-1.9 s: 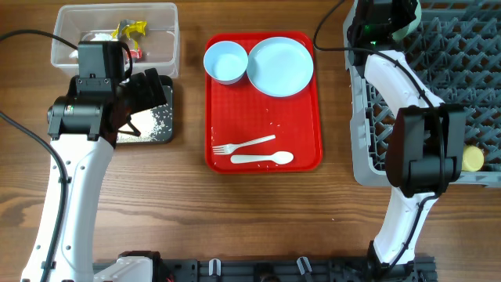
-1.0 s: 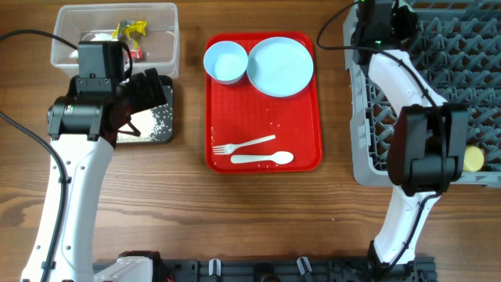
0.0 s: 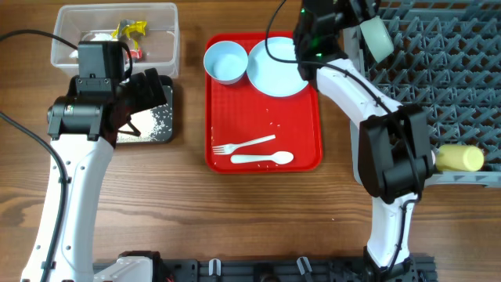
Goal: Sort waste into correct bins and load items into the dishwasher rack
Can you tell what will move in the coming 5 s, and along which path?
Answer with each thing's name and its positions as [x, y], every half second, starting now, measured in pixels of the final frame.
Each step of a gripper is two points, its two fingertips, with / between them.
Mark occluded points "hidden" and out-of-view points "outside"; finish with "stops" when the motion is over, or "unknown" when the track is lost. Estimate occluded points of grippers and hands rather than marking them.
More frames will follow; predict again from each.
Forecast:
light blue bowl: [225, 63] [225, 63] [225, 63] [225, 62] [224, 63] [240, 46] hidden [448, 59] [428, 68] [418, 66] [414, 64]
robot's right gripper: outside [290, 47]/[317, 33] [240, 31]/[264, 32] [233, 68]/[247, 69] [240, 69]/[242, 69] [262, 45]/[262, 45] [398, 63]/[399, 63] [460, 49]/[461, 49] [430, 60]/[430, 60] [426, 63]/[426, 63] [415, 66]/[415, 65]

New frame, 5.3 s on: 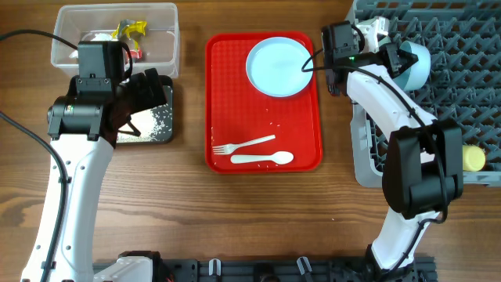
light blue bowl: [412, 66] [397, 75] [382, 84] hidden [380, 85] [380, 85] [380, 85] hidden [380, 85] stops
light blue plate: [280, 67] [280, 67] [280, 67] [280, 67] [280, 67] [271, 74] [261, 85] [281, 61] [424, 8] [440, 20] [419, 28]
robot's right gripper: [416, 58]/[416, 58] [388, 60]/[388, 59] [370, 77]/[389, 62] [327, 33]/[365, 22] [281, 80]/[299, 80] [287, 88]/[299, 91] [292, 93]/[293, 93] [322, 53]/[323, 53] outside [491, 1]/[491, 0] [460, 7]/[460, 7]

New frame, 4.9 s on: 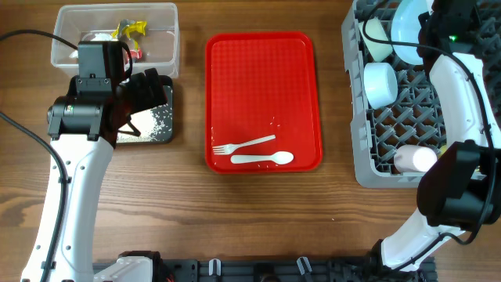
light blue plate: [416, 29] [430, 22] [439, 23] [442, 30] [444, 37] [445, 45] stops
robot's right gripper: [461, 7]/[461, 6] outside [491, 4]/[491, 4] [457, 18]/outside outside [272, 85]/[309, 74] [269, 157]/[294, 155] [268, 155]/[287, 155] [284, 150]/[305, 153] [288, 155]/[300, 158] [292, 156]/[292, 156]

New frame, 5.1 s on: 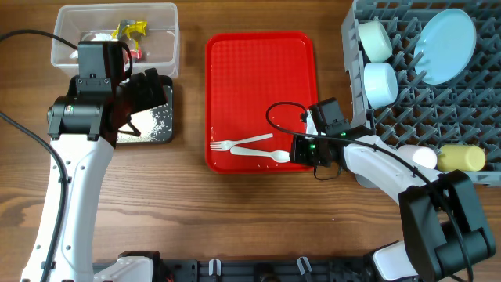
white plastic spoon: [261, 154] [295, 109] [395, 110] [399, 128] [400, 141] [400, 143] [400, 143] [400, 143] [400, 143] [400, 143] hidden
white plastic fork: [241, 142] [240, 139] [240, 139] [240, 139] [240, 139] [240, 139] [240, 139] [243, 139] [248, 139] [252, 139] [330, 140]
robot's right gripper: [291, 155]/[292, 155] [329, 105]/[330, 105] [429, 118]/[430, 118] [439, 130]/[440, 130] [405, 123]/[416, 128] [280, 100]/[301, 94] [233, 142]/[251, 125] [235, 148]/[250, 127] [242, 139]/[247, 131] [252, 140]/[253, 139] [320, 116]/[320, 116]

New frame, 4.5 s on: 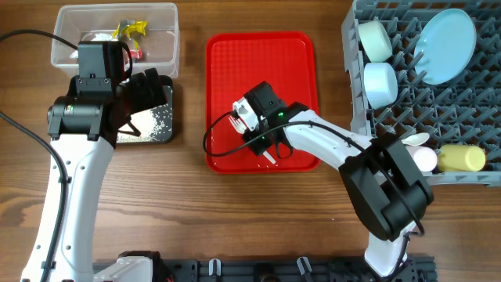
white plastic fork: [252, 139] [330, 140] [390, 141] [382, 140] [389, 139] [388, 140] [388, 142] [387, 142] [387, 140] stops
robot's right gripper: [252, 140]/[253, 139] [320, 116]/[320, 116] [393, 122]/[394, 122] [373, 139]/[386, 139] [366, 129]/[391, 130] [369, 131]/[380, 131] [360, 129]/[388, 129] [360, 143]/[388, 144] [361, 148]/[389, 149] [373, 150]/[404, 152] [358, 130]/[386, 132]

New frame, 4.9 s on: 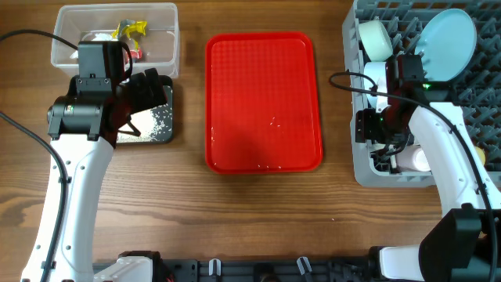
robot's left gripper: [112, 96]/[156, 85] [112, 96]/[156, 85] [112, 96]/[156, 85] [112, 96]/[156, 85] [112, 96]/[156, 85] [112, 96]/[156, 85] [112, 96]/[156, 85] [116, 80]/[159, 68] [132, 120]/[173, 121] [133, 144]/[174, 145] [133, 149]/[173, 150]
robot's right gripper: [358, 135]/[387, 137] [356, 96]/[400, 94] [380, 98]/[423, 114] [388, 107]/[439, 108] [354, 147]/[394, 146] [356, 142]/[396, 138] [353, 145]/[392, 142] stops

